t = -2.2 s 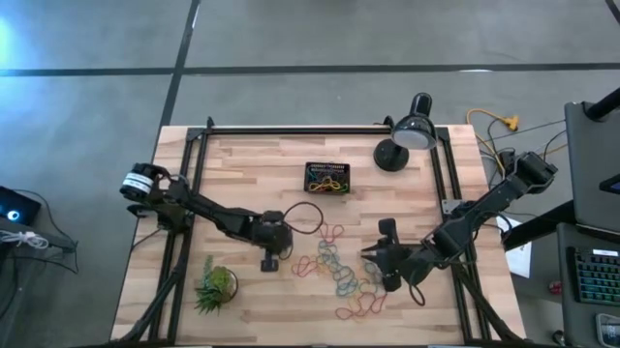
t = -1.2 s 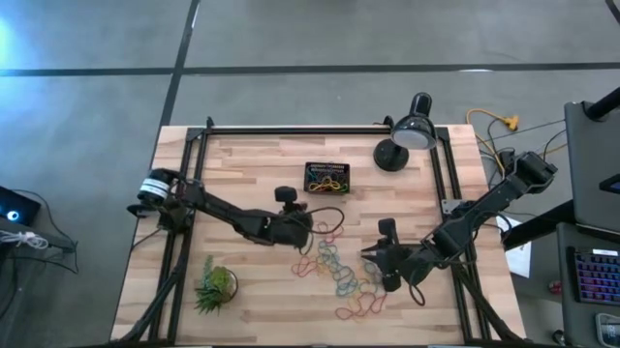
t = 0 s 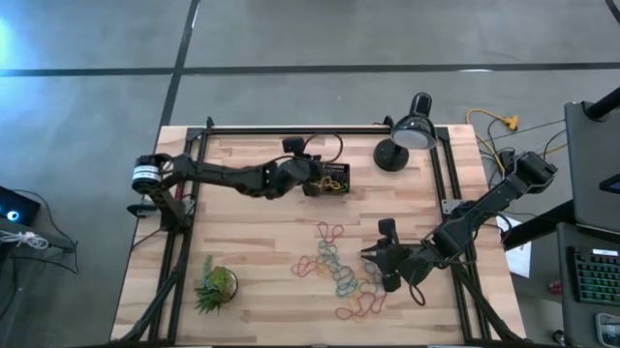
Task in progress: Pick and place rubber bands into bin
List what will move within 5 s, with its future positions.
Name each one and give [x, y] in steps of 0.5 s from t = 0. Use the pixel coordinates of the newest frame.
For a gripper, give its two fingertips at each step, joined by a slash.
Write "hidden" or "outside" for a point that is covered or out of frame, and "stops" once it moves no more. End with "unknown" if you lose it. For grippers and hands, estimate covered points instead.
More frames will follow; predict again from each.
robot's left gripper: [319, 155]/[319, 155] [317, 162]/[317, 162] [316, 174]/[316, 174] [315, 169]/[316, 176] [314, 199]/[314, 207] [304, 218]/[303, 227] [291, 217]/[291, 225] stops
robot's right gripper: [362, 255]/[362, 251] [362, 255]/[362, 251] [361, 255]/[361, 251] [360, 254]/[360, 251] [359, 249]/[359, 245] [341, 248]/[341, 244] [364, 258]/[363, 255] [372, 273]/[372, 269] [373, 270]/[373, 267] [373, 271]/[374, 268] [375, 278]/[375, 275]

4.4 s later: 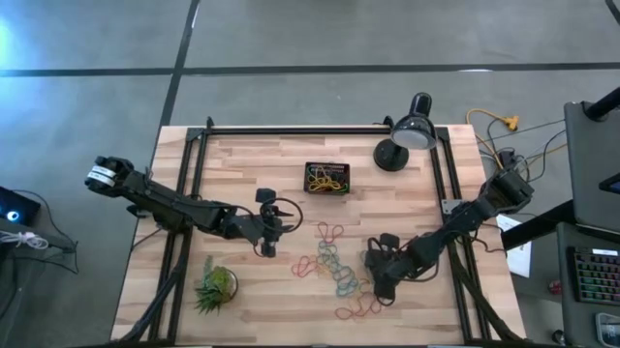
blue rubber band: hidden hidden [370, 266] [368, 262] [366, 259] [366, 259] [365, 258] [364, 258] [356, 251] [352, 239] [353, 236]
robot's right gripper: [373, 271]/[374, 268] [374, 276]/[374, 273] [378, 279]/[379, 277] [372, 257]/[372, 257] [371, 268]/[372, 264] [369, 277]/[371, 265] [371, 272]/[372, 265] [361, 262]/[361, 262] [357, 250]/[357, 249] [350, 230]/[350, 230] [363, 241]/[363, 241]

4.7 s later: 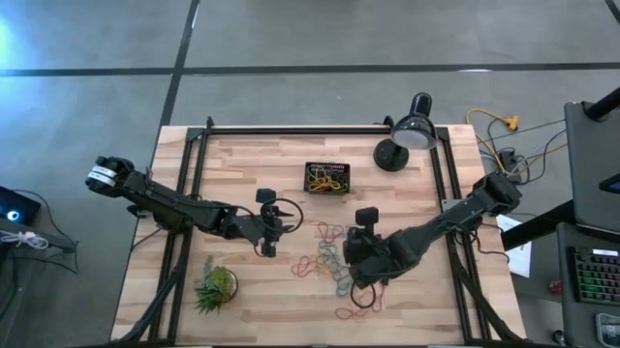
blue rubber band: [352, 234] [355, 237] [357, 240] [360, 243] [360, 242] [360, 241] [350, 216] [337, 186] [332, 174] [331, 171] [331, 177]
robot's right gripper: [352, 233]/[352, 233] [367, 249]/[367, 246] [373, 249]/[374, 239] [372, 245]/[374, 235] [373, 244]/[373, 242] [367, 236]/[367, 236] [358, 222]/[358, 222] [343, 178]/[343, 178] [327, 160]/[327, 160] [330, 168]/[330, 168] [329, 175]/[329, 173]

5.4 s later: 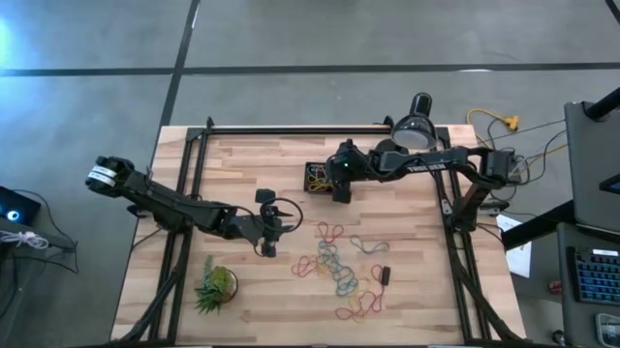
yellow rubber band: [321, 269] [321, 269] [321, 269] [321, 269] [321, 269] [321, 269] [321, 269] [321, 269] [321, 267] [321, 257] [321, 239]
robot's left gripper: [292, 216]/[293, 224] [291, 216]/[292, 224] [290, 216]/[291, 225] [293, 234]/[291, 243] [308, 258]/[304, 266] [323, 267]/[319, 274] [323, 264]/[320, 272] [323, 264]/[320, 272] [322, 268]/[321, 268] [322, 258]/[322, 258] [323, 242]/[323, 242]
robot's right gripper: [328, 179]/[329, 171] [335, 196]/[335, 186] [354, 238]/[354, 230] [370, 258]/[370, 250] [375, 239]/[377, 233] [379, 235]/[382, 230] stops

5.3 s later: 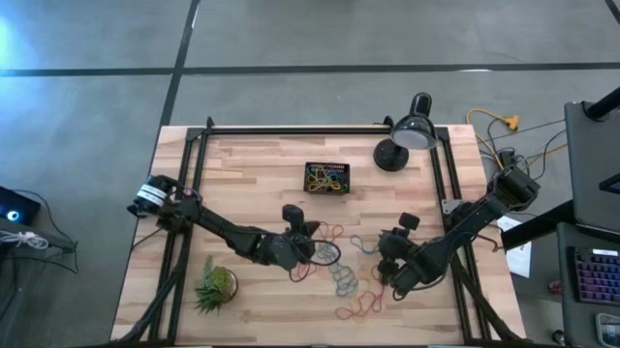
yellow rubber band: [321, 230] [323, 212] [332, 180] [332, 176] [328, 178] [327, 177] stops
robot's left gripper: [319, 222]/[319, 222] [324, 204]/[324, 204] [328, 174]/[328, 174] [325, 167]/[325, 167] [319, 176]/[319, 176] [321, 182]/[321, 183] [324, 175]/[325, 183] [308, 181]/[308, 190] [281, 186]/[281, 195] [281, 227]/[280, 237] [293, 226]/[293, 236]
robot's right gripper: [380, 234]/[382, 230] [380, 234]/[381, 231] [379, 235]/[381, 231] [379, 233]/[381, 230] [379, 234]/[381, 230] [378, 234]/[380, 231] [378, 234]/[379, 231] [380, 233]/[381, 229] [368, 229]/[370, 226] [358, 270]/[358, 266] [380, 269]/[380, 265]

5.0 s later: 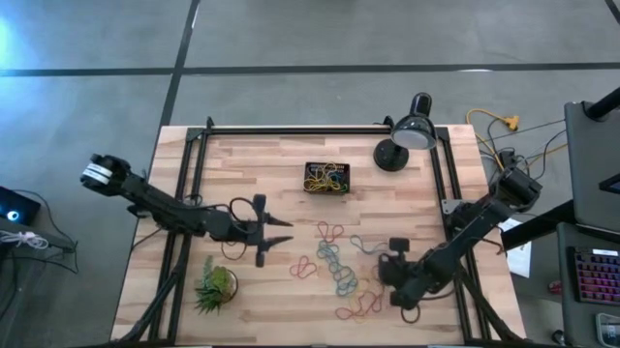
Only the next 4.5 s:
small black block: hidden [386, 276] [386, 276] [385, 275] [381, 274] [379, 274] [376, 270] [366, 246] [353, 201] [342, 177]
robot's right gripper: [382, 271]/[382, 267] [394, 271]/[394, 267] [394, 272]/[392, 263] [387, 274]/[385, 264] [382, 277]/[381, 269] [378, 278]/[377, 273] [374, 270]/[374, 270] [363, 240]/[363, 240] [352, 196]/[353, 195] [340, 170]/[340, 169]

